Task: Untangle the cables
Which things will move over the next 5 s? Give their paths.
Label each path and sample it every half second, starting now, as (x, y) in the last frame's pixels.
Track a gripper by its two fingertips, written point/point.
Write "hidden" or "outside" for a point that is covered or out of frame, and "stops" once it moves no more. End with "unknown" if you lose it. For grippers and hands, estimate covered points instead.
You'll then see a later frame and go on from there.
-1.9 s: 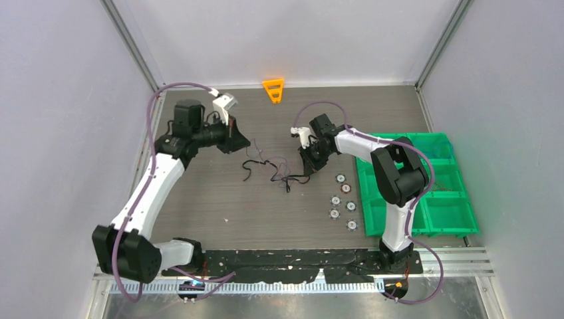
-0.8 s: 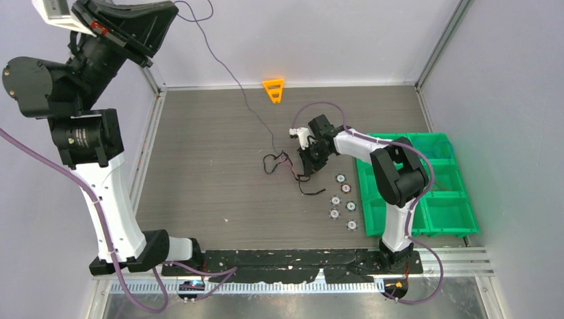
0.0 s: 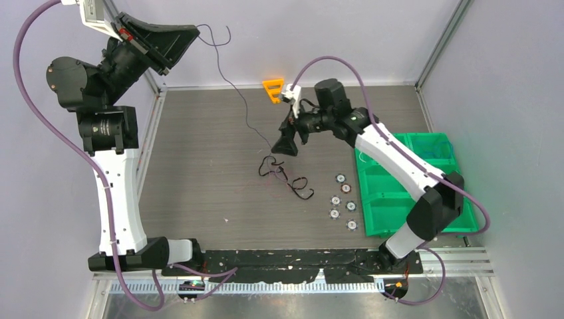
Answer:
thin purple cable: (238, 93) (246, 98) (254, 116) (268, 154) (268, 138) (267, 116) (278, 110) (280, 89) (308, 102) (352, 139) (402, 190)
black cable: (285, 176) (284, 175) (275, 173) (289, 194) (279, 178) (266, 154) (278, 164) (278, 189) (279, 182) stops
thin red cable: (279, 176) (279, 173) (274, 175) (290, 195) (283, 179) (272, 155) (277, 164) (279, 196) (287, 192) stops
robot's left gripper: (196, 26)/(196, 26) (198, 49)/(198, 49) (244, 129)/(245, 129) (245, 135)/(246, 135) (242, 134)/(243, 134) (239, 143)/(249, 151) (256, 142)/(269, 163) (273, 158)/(277, 163) (245, 144)/(260, 166) (246, 147)/(260, 167) (257, 140)/(269, 160)
robot's right gripper: (272, 151)/(278, 131) (255, 130)/(256, 130) (272, 75)/(272, 75) (269, 134)/(269, 134) (272, 120)/(272, 120) (270, 100)/(270, 99) (267, 76)/(267, 76) (271, 42)/(271, 41) (286, 69)/(286, 69) (362, 123)/(362, 123) (434, 171)/(435, 171)

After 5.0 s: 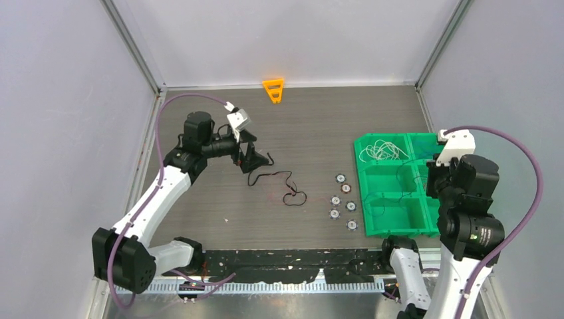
thin purple cable: (401, 189) (436, 200) (443, 191) (450, 182) (449, 186) (447, 195) (445, 205) (444, 208) (443, 210) (449, 214) (449, 214)
robot's left gripper: (257, 140)/(269, 160) (268, 131)/(278, 152) (271, 126)/(281, 148) (273, 125)/(283, 146) (273, 127)/(283, 148) (273, 127)/(283, 148) (272, 126)/(282, 147) (268, 126)/(279, 148) stops
robot's right gripper: (435, 172)/(435, 172) (467, 191)/(467, 191) (487, 166)/(487, 166) (494, 174)/(494, 174) (485, 179)/(485, 178) (501, 178)/(501, 177) (465, 171)/(465, 171) (454, 185)/(454, 185) (450, 212)/(450, 212) (463, 225)/(463, 225) (449, 219)/(468, 212)

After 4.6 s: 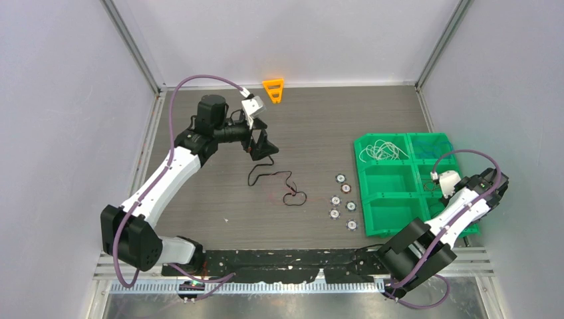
black cable: (279, 182) (279, 182) (279, 182) (279, 182) (279, 182) (276, 173) (275, 167) (269, 132) (268, 100) (278, 102) (287, 103)
thin red cable: (287, 192) (287, 192) (287, 192) (287, 192) (287, 192) (279, 181) (274, 170) (263, 141) (259, 119) (271, 123) (284, 126)
robot's left gripper: (268, 128)/(279, 150) (269, 130)/(280, 151) (260, 134)/(273, 151) (249, 159)/(259, 163) (254, 178)/(264, 185) (250, 170)/(262, 178) (255, 147)/(269, 167) (269, 151)/(276, 160) (252, 166)/(255, 168) (270, 138)/(283, 160) (291, 134)/(298, 144)
robot's right gripper: (463, 226)/(463, 226) (449, 217)/(471, 208) (400, 170)/(420, 158) (317, 168)/(326, 159) (286, 176)/(293, 170) (283, 172)/(283, 172) (271, 144)/(271, 144) (263, 116)/(263, 116) (309, 53)/(310, 52) (310, 77)/(310, 77) (287, 84)/(288, 84)

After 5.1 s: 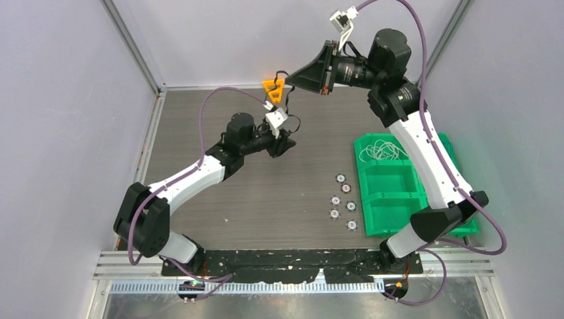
black cable: (285, 103) (299, 117) (312, 130) (313, 131) (311, 97) (345, 61) (378, 129) (411, 197) (410, 206) (404, 210) (398, 214)
thin red cable: (283, 126) (299, 143) (315, 160) (302, 171) (293, 156) (270, 152) (268, 157) (266, 162) stops
robot's left gripper: (290, 135)/(295, 142) (259, 156)/(265, 160) (273, 144)/(285, 164) (313, 145)/(320, 165) (316, 164)/(316, 165) (274, 173)/(274, 173) stops
robot's right gripper: (286, 81)/(286, 80) (304, 50)/(305, 50) (327, 98)/(327, 98) (312, 93)/(312, 93) (317, 63)/(318, 62) (382, 12)/(382, 12) (409, 93)/(409, 93) (427, 164)/(427, 164) (416, 175)/(417, 174) (406, 193)/(407, 193) (402, 212)/(403, 211)

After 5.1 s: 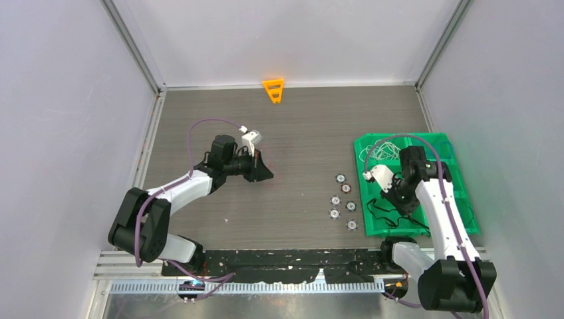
thin red cable: (266, 163) (266, 163) (266, 163) (266, 163) (266, 165) (266, 166) (265, 169) (262, 174) (260, 179) stops
robot's left gripper: (272, 174)/(273, 174) (272, 174)/(273, 175) (272, 175)/(273, 175) (271, 175)/(272, 175) (270, 175)/(271, 175) (270, 174)/(270, 175) (269, 174)/(270, 175) (263, 175)/(274, 180) (239, 163)/(255, 166) (218, 165)/(235, 164) (211, 164)/(227, 160)
robot's right gripper: (402, 213)/(402, 213) (398, 209)/(414, 190) (412, 221)/(427, 209) (373, 201)/(385, 192) (364, 203)/(372, 193) (377, 207)/(377, 206) (411, 224)/(412, 222) (397, 204)/(408, 187) (330, 177)/(339, 156) (262, 179)/(272, 160) (254, 184)/(263, 167)

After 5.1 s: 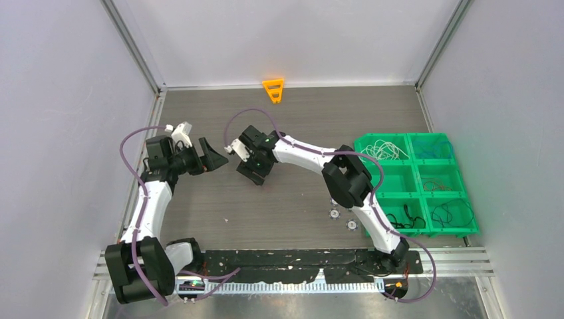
thin red cable: (260, 179) (278, 161) (315, 150) (375, 159) (396, 172) (395, 180) (390, 183) stops
robot's left gripper: (211, 163)/(227, 159) (216, 160)/(229, 158) (251, 140)/(263, 156) (256, 141)/(268, 156) (258, 142)/(269, 157) (257, 143)/(268, 157) (254, 145)/(266, 160) (253, 148)/(265, 163) (253, 148)/(265, 163) (253, 154)/(266, 167) (254, 155)/(266, 167)
robot's right gripper: (257, 184)/(264, 170) (287, 162)/(287, 162) (318, 143)/(318, 143) (383, 148)/(383, 148) (409, 159)/(409, 159) (401, 172)/(401, 172) (387, 187)/(387, 187) (386, 186)/(393, 173) (407, 178)/(418, 167) (415, 194)/(422, 188) (408, 185)/(413, 180)

